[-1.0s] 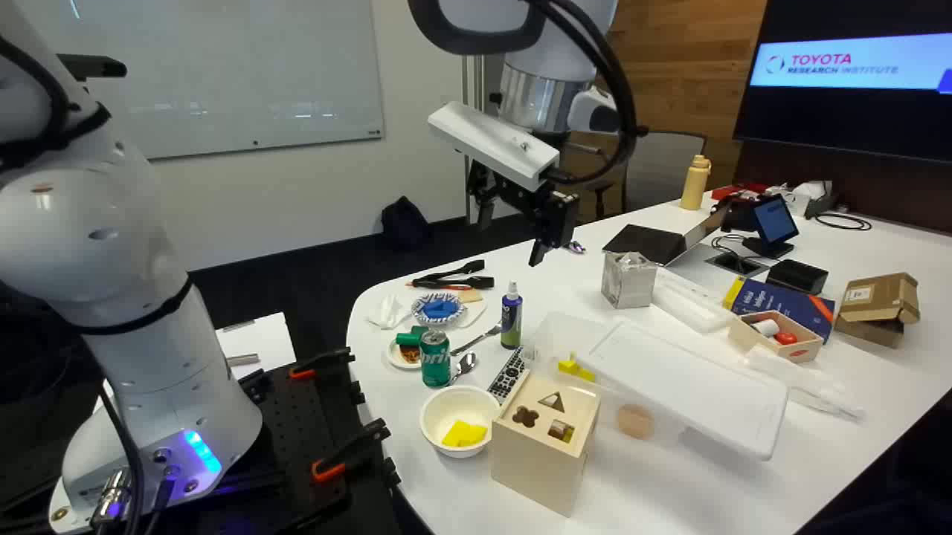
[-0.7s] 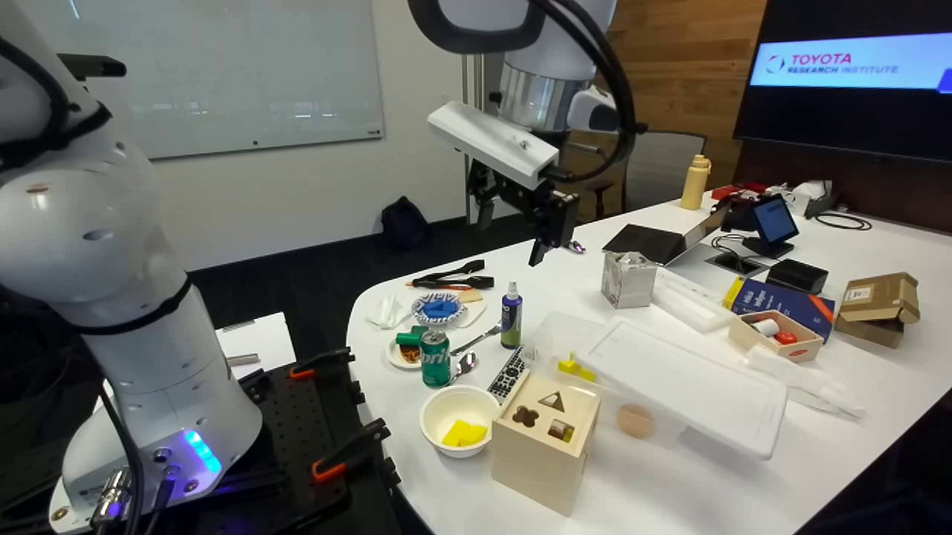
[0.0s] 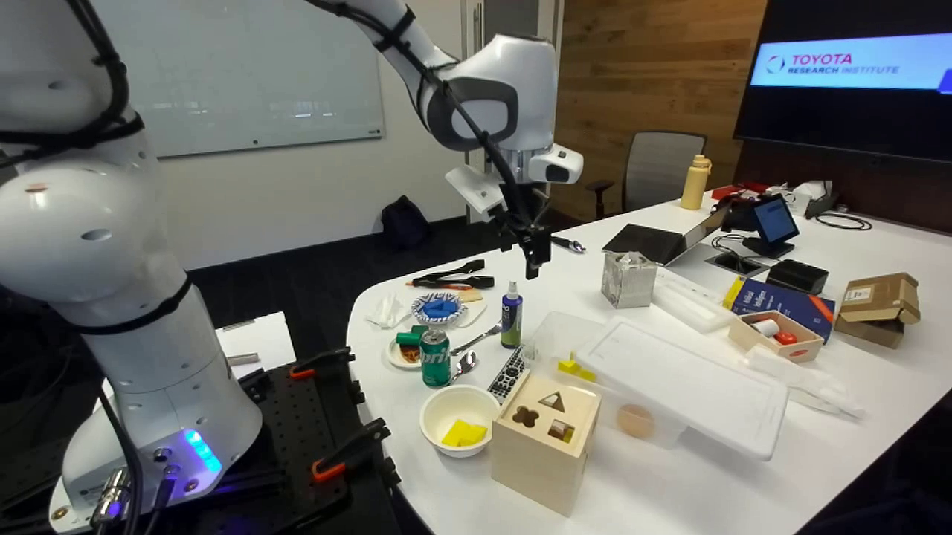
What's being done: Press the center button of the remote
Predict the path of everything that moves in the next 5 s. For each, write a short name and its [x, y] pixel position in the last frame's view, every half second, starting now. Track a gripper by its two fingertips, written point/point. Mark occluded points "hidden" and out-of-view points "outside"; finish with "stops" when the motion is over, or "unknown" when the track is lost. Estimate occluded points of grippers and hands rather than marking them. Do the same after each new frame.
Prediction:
gripper: [532, 276]/[507, 252] [516, 328]/[507, 304] [494, 323]/[492, 302] [498, 342]/[496, 318] [503, 356]/[502, 338] [510, 359]/[510, 356] [513, 364]/[513, 363] stops

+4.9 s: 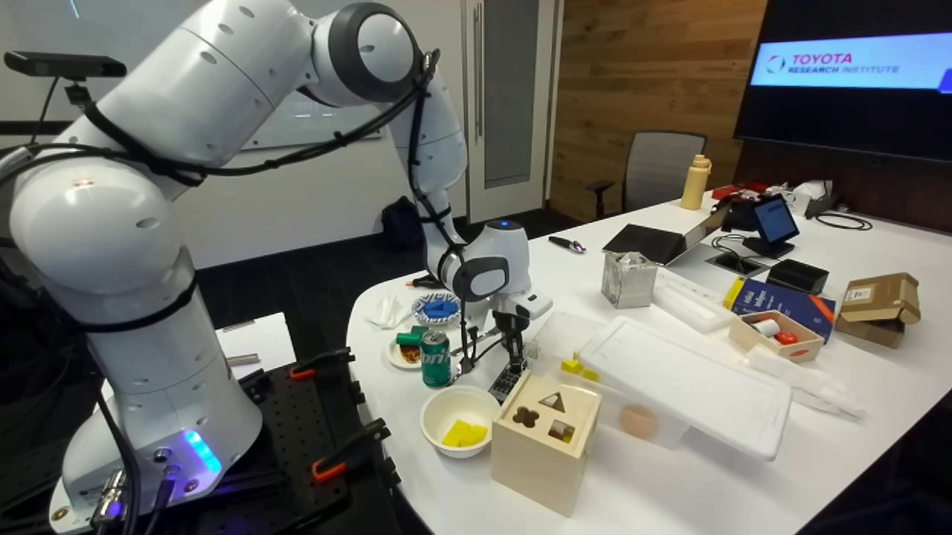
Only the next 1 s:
gripper: [517, 370]/[517, 370] [513, 367]/[513, 367] [524, 338]/[524, 338]

